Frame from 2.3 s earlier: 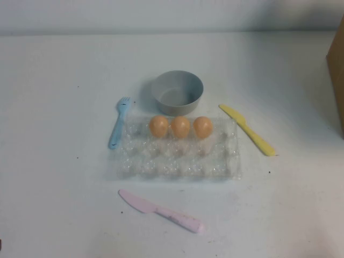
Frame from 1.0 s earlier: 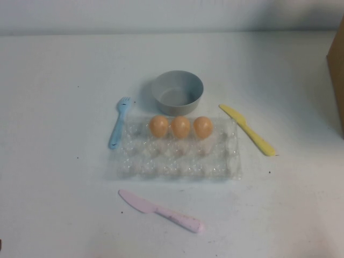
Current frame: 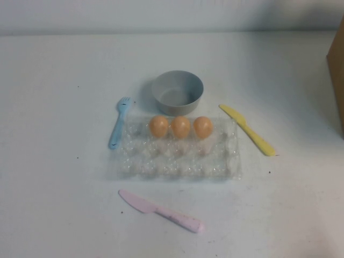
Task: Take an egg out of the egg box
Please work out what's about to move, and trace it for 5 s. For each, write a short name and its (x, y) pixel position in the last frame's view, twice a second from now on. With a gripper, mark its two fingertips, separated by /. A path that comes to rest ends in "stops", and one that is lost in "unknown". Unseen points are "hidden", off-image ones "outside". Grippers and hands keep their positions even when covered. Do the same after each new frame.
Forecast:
robot's left gripper: outside outside (7, 172)/(7, 172) (55, 129)/(55, 129) (121, 104)/(131, 115) (128, 107)/(138, 127) (155, 87)/(160, 117) (163, 118)/(166, 142) (162, 112)/(165, 136) (158, 110)/(161, 130) (160, 116)/(164, 135)

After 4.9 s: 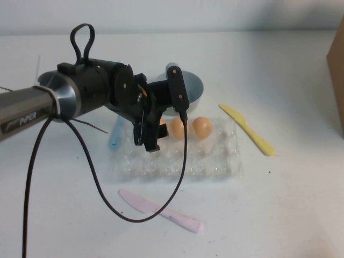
brown egg: (157, 126) (158, 126) (158, 126) (159, 126) (160, 126) (162, 115) (166, 102) (173, 89) (179, 83) (180, 88) (181, 93)
robot's left gripper: (160, 114)/(164, 133) (160, 118)/(164, 136) (158, 113)/(162, 131) (155, 114)/(159, 132) (156, 118)/(161, 135) (156, 120)/(160, 133) (154, 107)/(158, 120) (168, 61)/(177, 71) (170, 78)/(180, 89) (166, 50)/(175, 60) (101, 95)/(101, 95)

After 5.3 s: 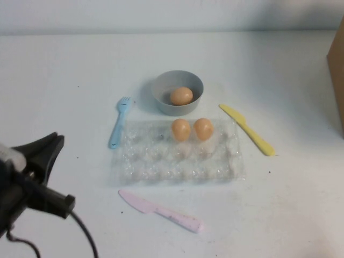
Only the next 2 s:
brown egg: (182, 96) (187, 93) (187, 89) stops
robot's left gripper: (59, 142)/(60, 142) (43, 211)/(43, 211) (45, 222)/(45, 222) (19, 213)/(19, 213) outside

